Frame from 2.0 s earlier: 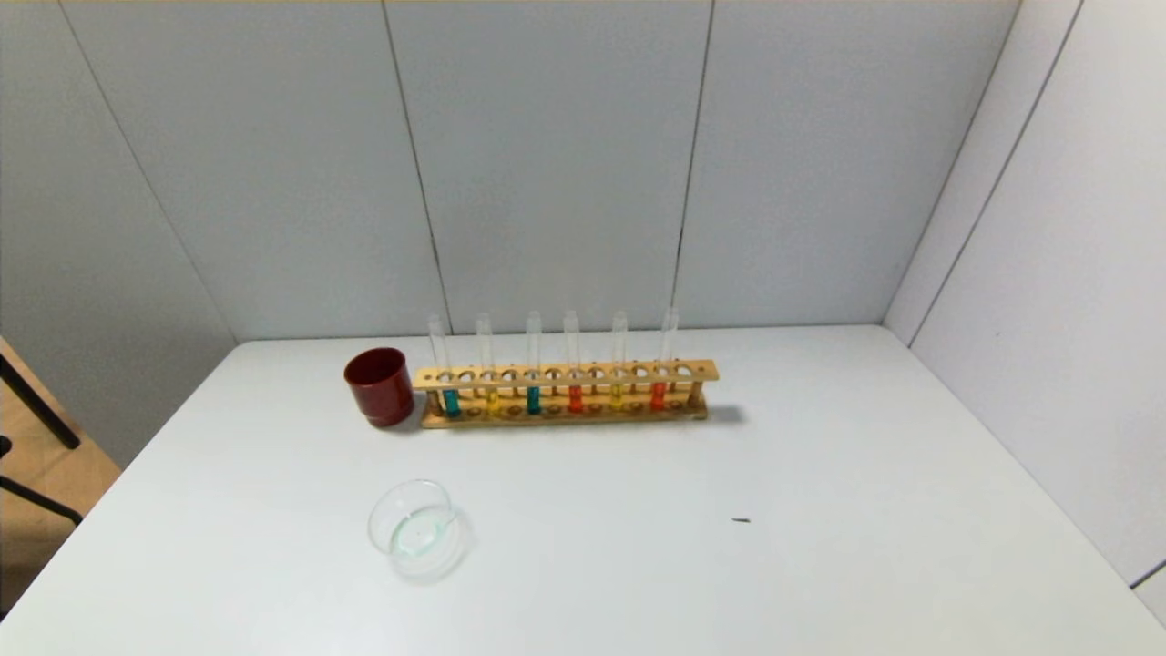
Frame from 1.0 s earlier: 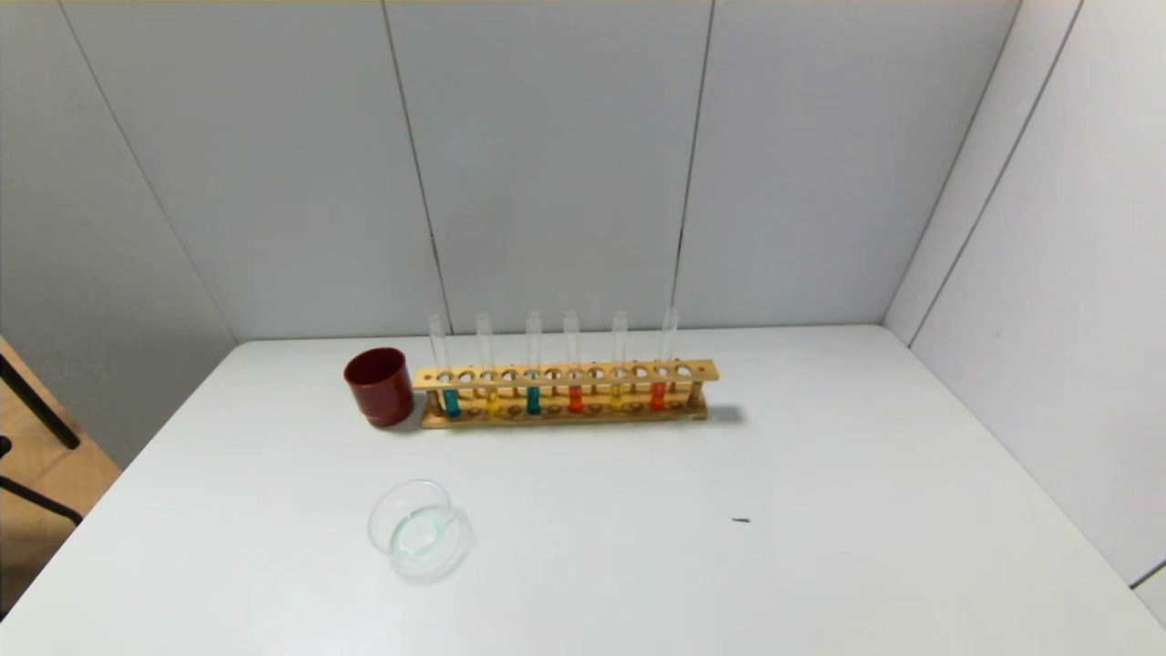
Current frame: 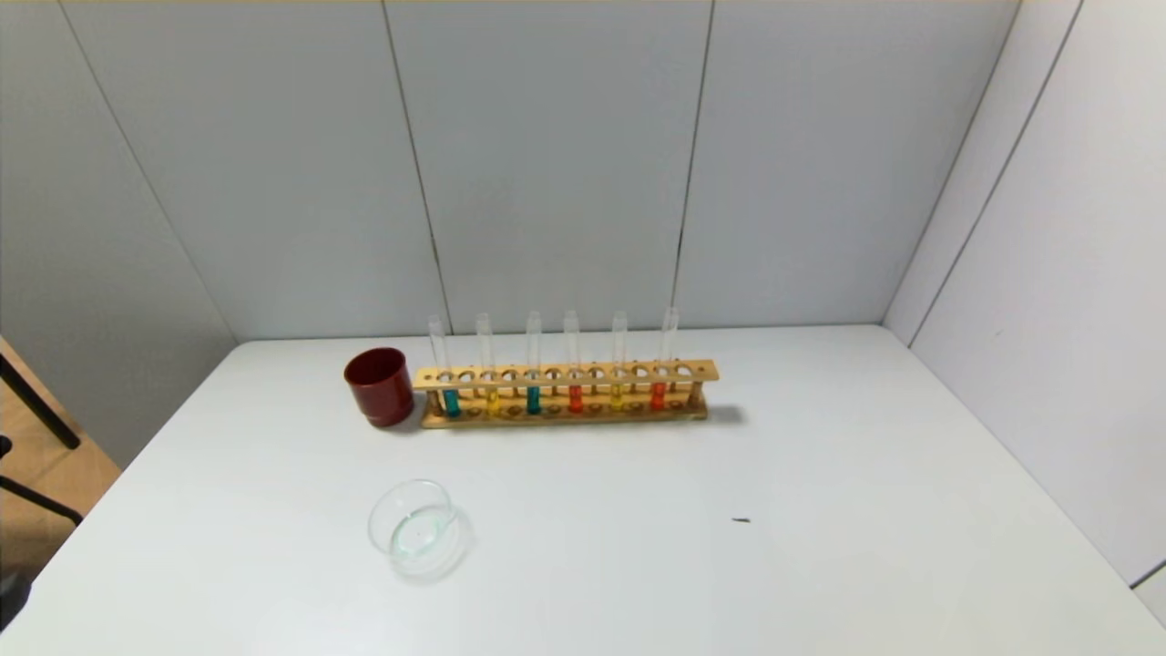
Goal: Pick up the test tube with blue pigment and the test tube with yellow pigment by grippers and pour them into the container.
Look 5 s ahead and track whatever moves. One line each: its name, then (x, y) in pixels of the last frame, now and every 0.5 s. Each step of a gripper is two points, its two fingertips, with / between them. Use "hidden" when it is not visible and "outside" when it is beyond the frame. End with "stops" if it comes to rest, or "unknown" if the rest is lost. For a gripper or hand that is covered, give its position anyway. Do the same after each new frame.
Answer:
test tube with blue pigment: (443, 364) (443, 364) (443, 364) (443, 364) (443, 364) (443, 364) (442, 365) (440, 366) (437, 362) (424, 331) (395, 272)
robot's left gripper: outside/(7, 553) (109, 313)/(225, 324) (268, 307)/(357, 317) (339, 319)/(413, 329) (374, 333)/(443, 344) (394, 338)/(460, 349) (403, 343)/(467, 354) (422, 348)/(452, 353) (434, 350)/(444, 351) (421, 313)/(431, 315) (393, 245)/(405, 247)

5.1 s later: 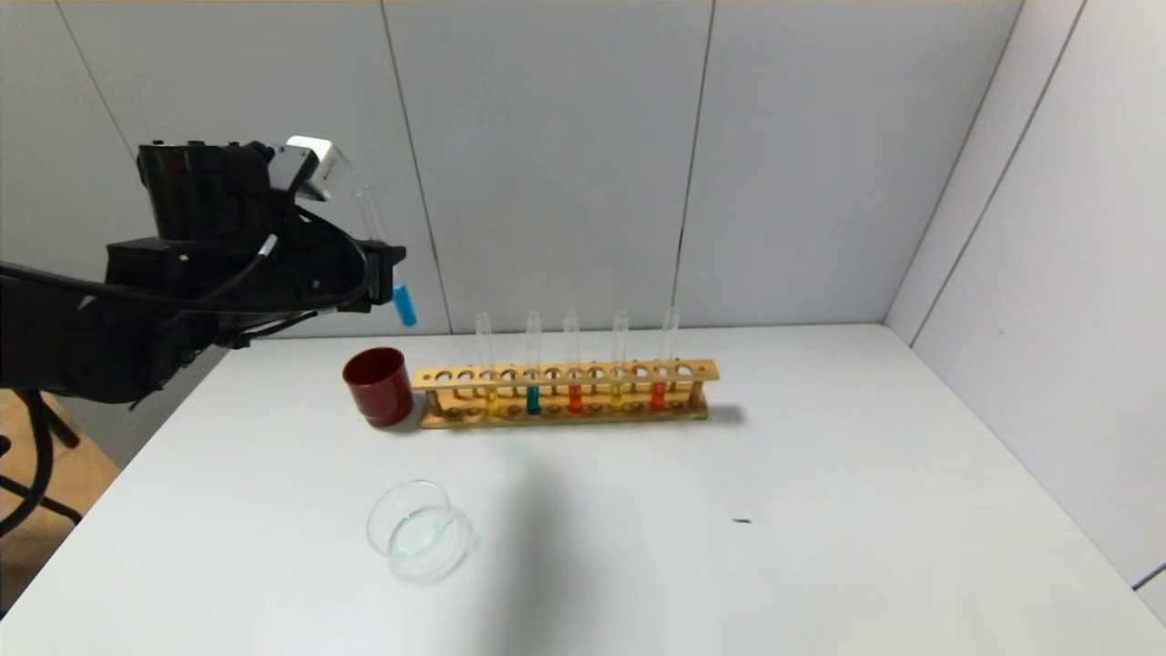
test tube with blue pigment: (386, 255) (325, 315) (292, 421) (289, 425) (290, 412) (293, 402) (321, 414) (337, 418) (347, 408) stops
robot's left gripper: (383, 239)/(395, 241) (326, 295)/(340, 299) (295, 404)/(308, 410) (278, 438)/(290, 448) (294, 414)/(303, 426) (291, 399)/(298, 412) (318, 406)/(322, 420) (348, 411)/(349, 425) (363, 388)/(364, 402) (358, 392)/(358, 406) (349, 396)/(349, 409)

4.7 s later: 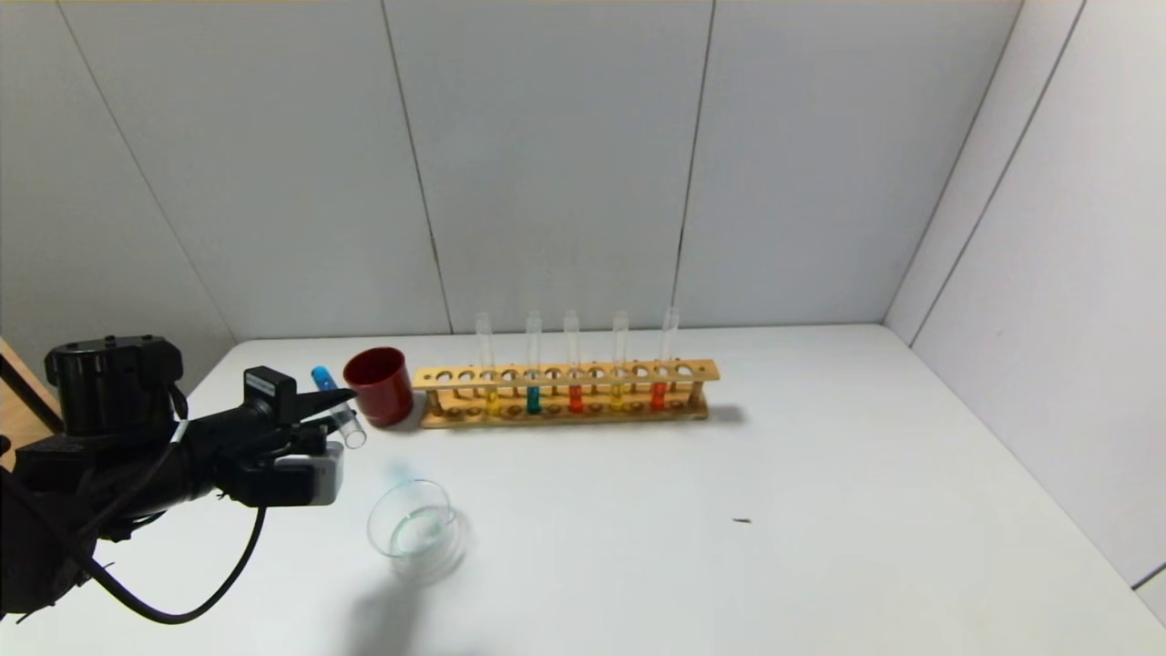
test tube with blue pigment: (337, 406) (342, 409) (345, 410) (349, 410) (355, 410) (361, 405) (365, 398) (367, 395) (368, 386) (371, 378) (367, 374)
robot's left gripper: (348, 394)/(348, 407) (352, 398)/(351, 410) (357, 400)/(354, 412) (361, 398)/(358, 410) (365, 403)/(361, 414) (372, 402)/(368, 413) (376, 391)/(372, 401) (380, 387)/(375, 396) (380, 376)/(375, 384) stops

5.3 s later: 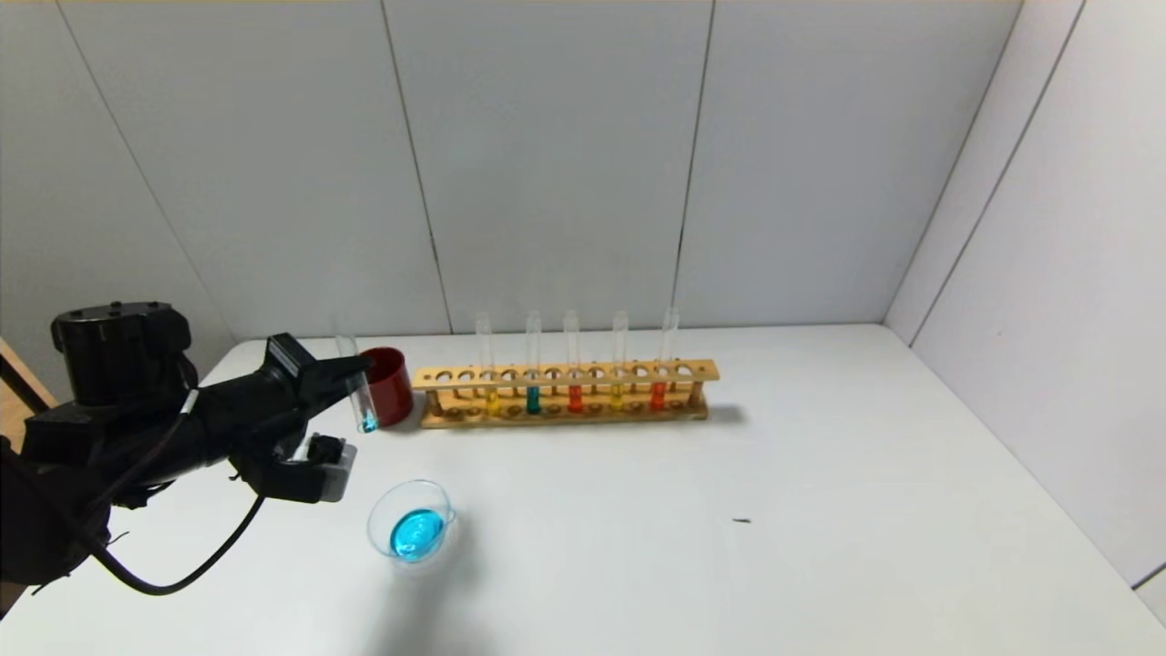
test tube with blue pigment: (355, 372) (301, 356) (263, 318) (230, 304) (235, 308) (287, 293) (333, 300) (350, 312) (363, 324) (369, 341) (370, 347)
robot's left gripper: (366, 362)/(363, 373) (309, 350)/(314, 364) (268, 298)/(281, 308) (226, 286)/(240, 291) (239, 293)/(251, 295) (288, 276)/(298, 278) (337, 284)/(346, 286) (352, 294)/(361, 296) (365, 306)/(373, 308) (375, 322)/(383, 324) (377, 328)/(385, 330)

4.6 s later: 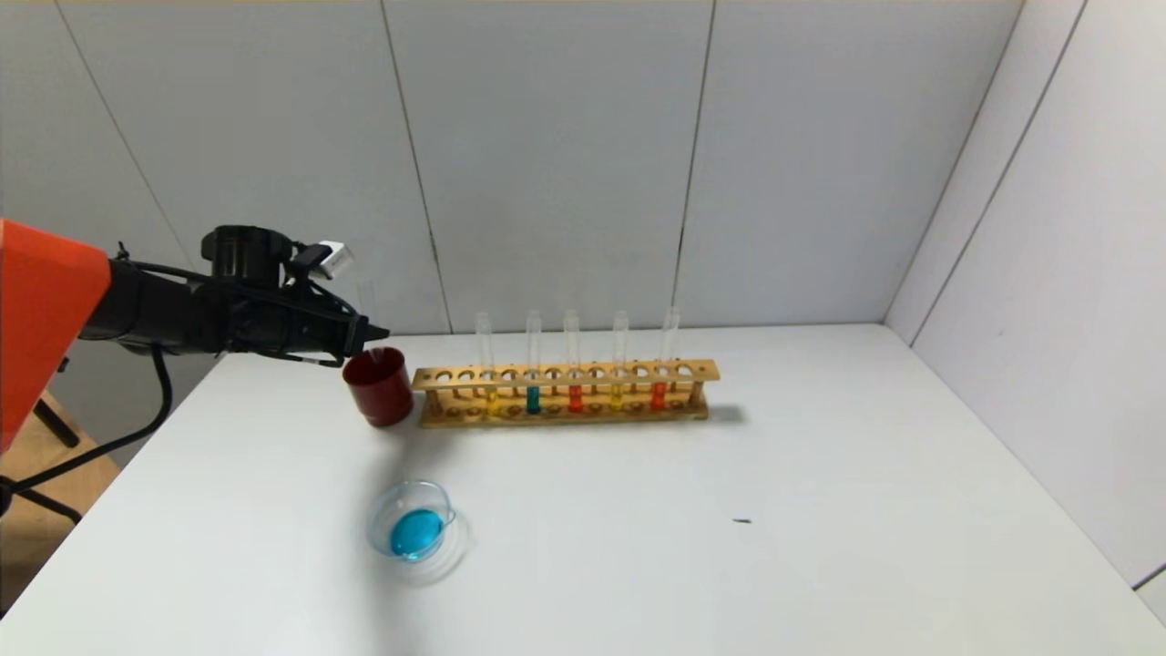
test tube with blue pigment: (370, 343) (371, 349) (388, 359) stops
robot's left gripper: (376, 324)/(384, 326) (377, 329)/(385, 331) (364, 328)/(401, 338) (349, 311)/(401, 325) (325, 295)/(383, 311) (362, 315)/(424, 340) (408, 323)/(474, 348) (433, 317)/(496, 340) (448, 323)/(507, 344) (454, 322)/(512, 343) (469, 329)/(506, 343)

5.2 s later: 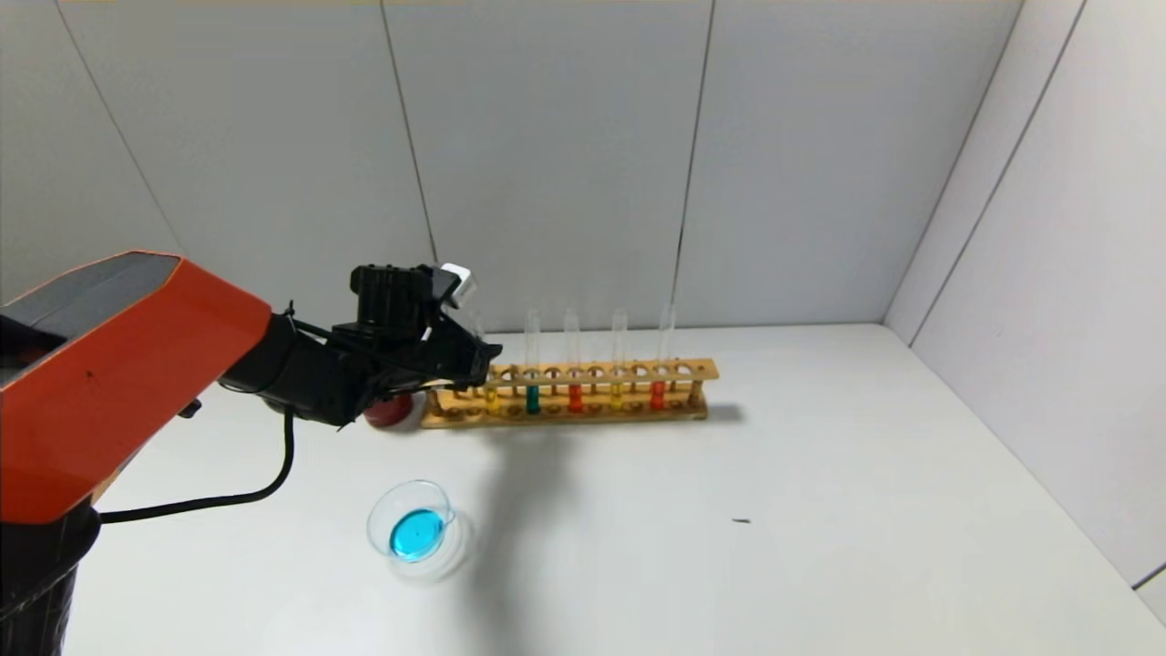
test tube with yellow pigment: (485, 364) (482, 358) (468, 325) (448, 280) (419, 255) (284, 303) (258, 298) (291, 286) (296, 312) (301, 350) (302, 379)
robot's left gripper: (479, 334)/(497, 341) (481, 332)/(491, 335) (473, 299)/(483, 302) (461, 252)/(472, 256) (427, 221)/(439, 226) (307, 266)/(320, 274) (272, 262)/(285, 273) (315, 264)/(324, 278) (329, 299)/(336, 315) (348, 323)/(352, 341) (349, 351)/(351, 368)

